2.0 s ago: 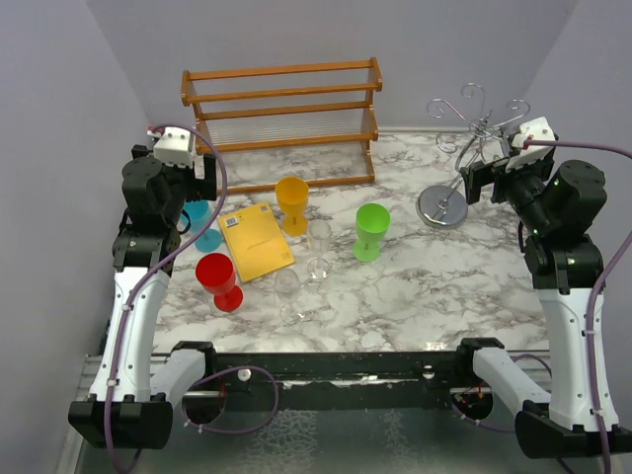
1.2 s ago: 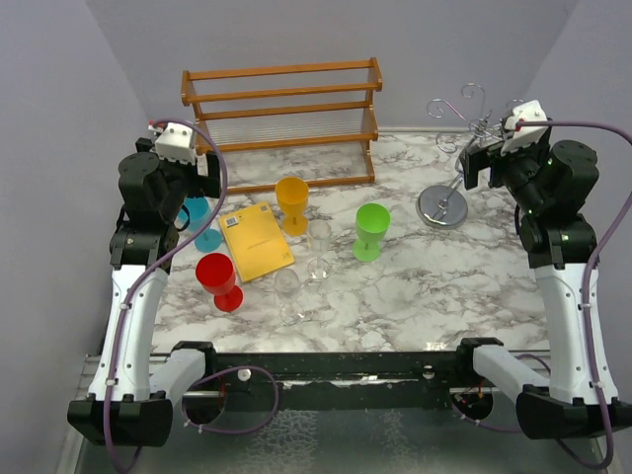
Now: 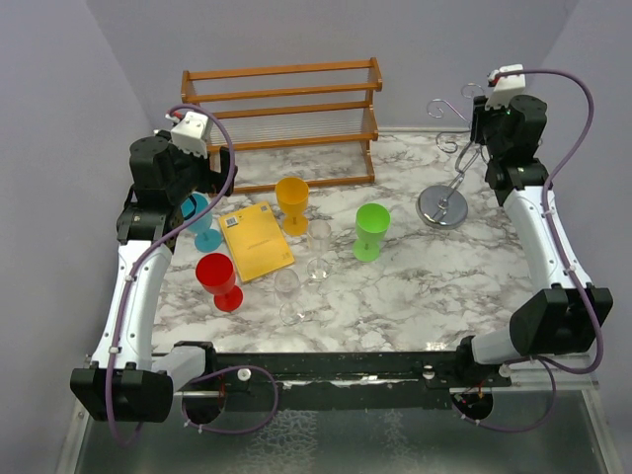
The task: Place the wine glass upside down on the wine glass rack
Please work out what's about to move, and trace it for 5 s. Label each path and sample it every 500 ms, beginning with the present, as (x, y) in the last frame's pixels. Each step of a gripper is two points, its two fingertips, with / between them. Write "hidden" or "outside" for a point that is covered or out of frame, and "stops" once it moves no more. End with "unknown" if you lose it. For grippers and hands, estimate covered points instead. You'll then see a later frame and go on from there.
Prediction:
chrome wine glass rack: (463, 158) (459, 156) (448, 158) (423, 173) (413, 174) stops
green wine glass: (370, 231) (370, 231) (370, 231) (370, 231) (370, 231) (370, 231) (370, 231) (370, 231) (370, 231) (370, 231) (370, 244)
robot's left gripper: (199, 156)/(237, 167) (201, 157)/(239, 169) (205, 159)/(242, 170) (208, 161)/(244, 172) (236, 169)/(267, 185) (298, 170)/(321, 192) (355, 199)/(364, 225) (378, 232)/(372, 257) (379, 228)/(372, 250) (373, 238)/(370, 246) (369, 254)/(369, 255)
robot's right gripper: (478, 115)/(494, 113) (477, 112)/(480, 112) (462, 121)/(465, 120) (433, 131)/(436, 130) (412, 134)/(415, 133) (404, 135)/(423, 127) (415, 138)/(449, 122) (433, 143)/(470, 127) (439, 147)/(476, 131) stops

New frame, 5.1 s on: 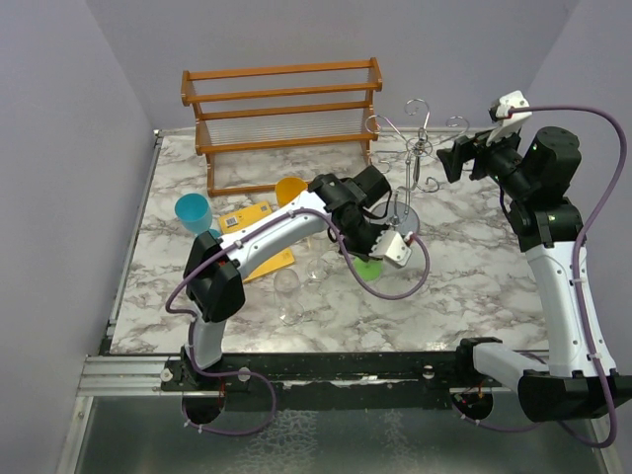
green wine glass: (370, 248) (382, 233) (358, 162) (350, 105) (364, 90) (367, 89) (379, 85) (393, 79) (413, 60) (408, 67) (401, 84)
robot's left gripper: (369, 262)/(368, 262) (369, 255)/(368, 256) (337, 172)/(337, 173) (339, 117)/(340, 118) (353, 102)/(353, 104) (357, 104)/(357, 105) (360, 113)/(363, 120) (323, 116)/(341, 148) (300, 118)/(325, 155) (283, 110)/(315, 147) (280, 108)/(313, 146)
robot's right gripper: (440, 150)/(476, 134) (434, 142)/(467, 122) (423, 132)/(447, 114) (404, 129)/(419, 117) (406, 118)/(415, 110) (410, 106)/(414, 104) (416, 98)/(417, 98) (441, 81)/(443, 80) (465, 51)/(468, 50) (454, 48)/(456, 46) (432, 63)/(434, 61)

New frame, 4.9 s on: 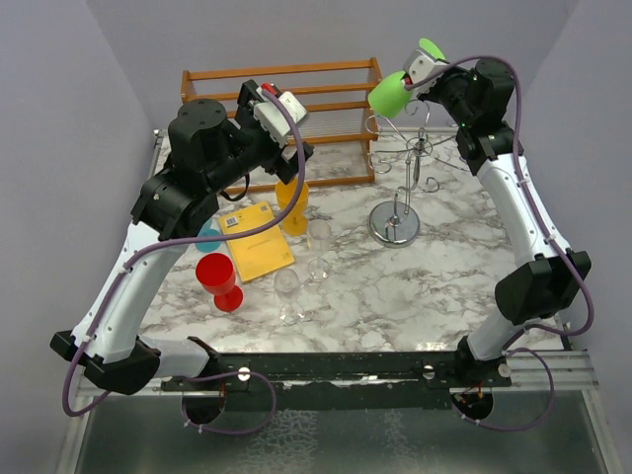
green wine glass: (402, 82) (396, 102) (395, 123) (396, 130) (397, 131) (398, 131) (400, 131) (401, 132) (401, 132) (400, 129) (399, 125)
robot's right gripper: (434, 61)/(436, 60) (421, 76)/(421, 74) (411, 96)/(411, 94) (411, 102)/(411, 100) (418, 100)/(419, 98) (425, 107)/(426, 105) (432, 104)/(433, 102) (436, 107)/(437, 105) (434, 105)/(435, 103) (431, 103)/(432, 101) (424, 96)/(425, 94)

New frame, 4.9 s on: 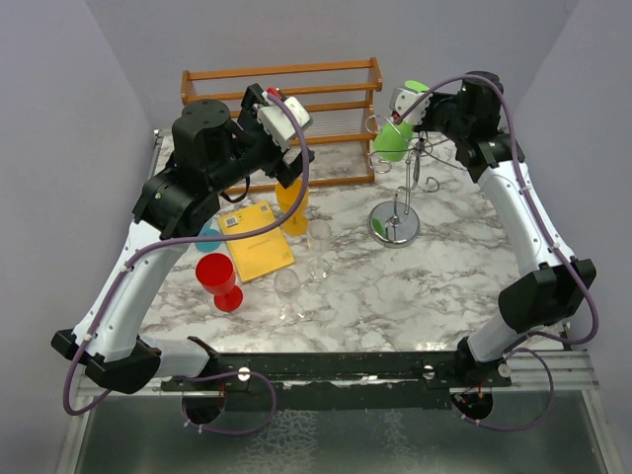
green wine glass: (399, 124) (397, 129) (400, 131) (411, 133) (413, 134) (405, 135) stops
robot's left gripper: (284, 113)/(314, 152) (284, 116)/(314, 154) (283, 119)/(313, 158) (283, 120)/(312, 159) (283, 121)/(312, 160) (282, 124)/(311, 163) (280, 127)/(309, 166) (260, 149)/(291, 179) (289, 174)/(313, 199) (308, 193)/(324, 216) (311, 208)/(320, 223)
robot's right gripper: (425, 97)/(426, 95) (419, 100)/(420, 99) (417, 105)/(418, 101) (416, 106)/(417, 100) (416, 108)/(419, 96) (419, 108)/(422, 95) (428, 92)/(434, 78) (438, 85)/(463, 60) (418, 122)/(447, 84) (415, 149)/(439, 109) (413, 152)/(437, 113)

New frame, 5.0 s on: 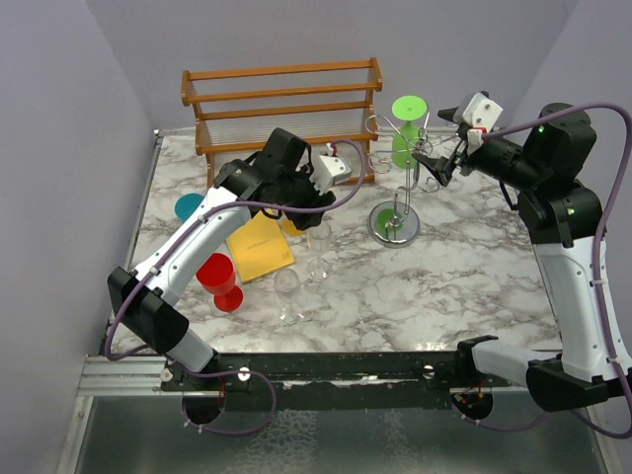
clear wine glass: (319, 249) (319, 249) (323, 253) (347, 255) (359, 221) (352, 141) (358, 109) (362, 101) (365, 100) (380, 93) (442, 61)
robot's left gripper: (311, 209)/(320, 224) (317, 222)/(321, 229) (322, 229)/(322, 230) (336, 227)/(336, 228) (335, 196)/(335, 197) (310, 116)/(311, 117) (320, 90)/(321, 91) (321, 83)/(322, 84) (323, 85)/(324, 86) (298, 85)/(329, 110) (256, 98)/(298, 127)
robot's right gripper: (413, 152)/(437, 113) (418, 153)/(443, 113) (427, 135)/(459, 101) (438, 136)/(467, 115) (431, 144)/(456, 123) (425, 121)/(445, 103) (415, 109)/(431, 100) (415, 110)/(423, 107) (415, 107)/(418, 106) (427, 99)/(429, 98) (500, 60)/(503, 60)

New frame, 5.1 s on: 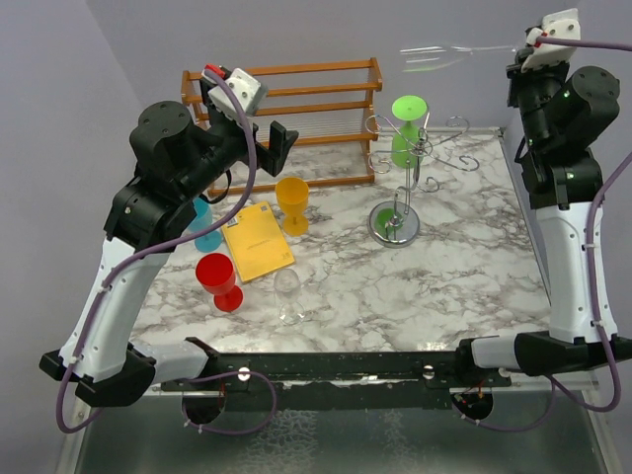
clear wine glass: (452, 55) (466, 68) (462, 86) (457, 103) (445, 119) (439, 139) (449, 146) (456, 145) (451, 139) (444, 146) (442, 152)
robot's left gripper: (256, 103)/(297, 132) (257, 107)/(297, 136) (259, 110)/(299, 138) (260, 110)/(299, 139) (260, 110)/(299, 139) (261, 110)/(300, 140) (262, 113)/(301, 142) stops
robot's right gripper: (521, 54)/(524, 54) (541, 73)/(544, 71) (508, 88)/(510, 86) (484, 76)/(485, 73) (463, 89)/(464, 87) (453, 107)/(453, 104) (462, 112)/(462, 110) (473, 109)/(474, 107) (467, 106)/(468, 104) (459, 111)/(459, 109) (454, 124)/(454, 121)

